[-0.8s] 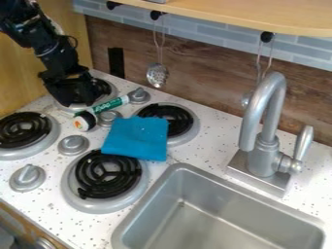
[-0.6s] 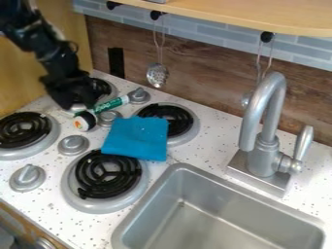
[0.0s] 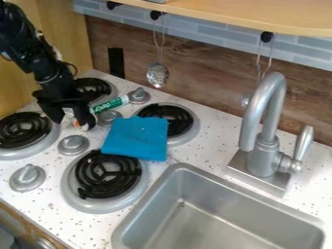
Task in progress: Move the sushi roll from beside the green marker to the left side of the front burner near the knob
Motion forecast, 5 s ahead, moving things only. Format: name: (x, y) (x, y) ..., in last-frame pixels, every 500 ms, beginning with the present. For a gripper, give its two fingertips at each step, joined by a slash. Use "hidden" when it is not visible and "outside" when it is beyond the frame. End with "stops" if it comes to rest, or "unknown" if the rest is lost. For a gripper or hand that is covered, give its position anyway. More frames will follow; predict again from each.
toy sushi roll: (85, 121) (88, 122) (90, 122) (83, 121) (78, 122) (69, 149) (62, 166) (58, 175) (53, 180) (47, 178) (40, 176)
black robot gripper: (58, 123)/(84, 125) (73, 130)/(94, 130) (81, 128)/(96, 129) (73, 126)/(89, 129) (68, 126)/(85, 132) (60, 151)/(77, 158) (53, 167)/(70, 176) (49, 178)/(67, 186) (46, 181)/(66, 189) (45, 172)/(68, 180) (45, 163)/(71, 172)

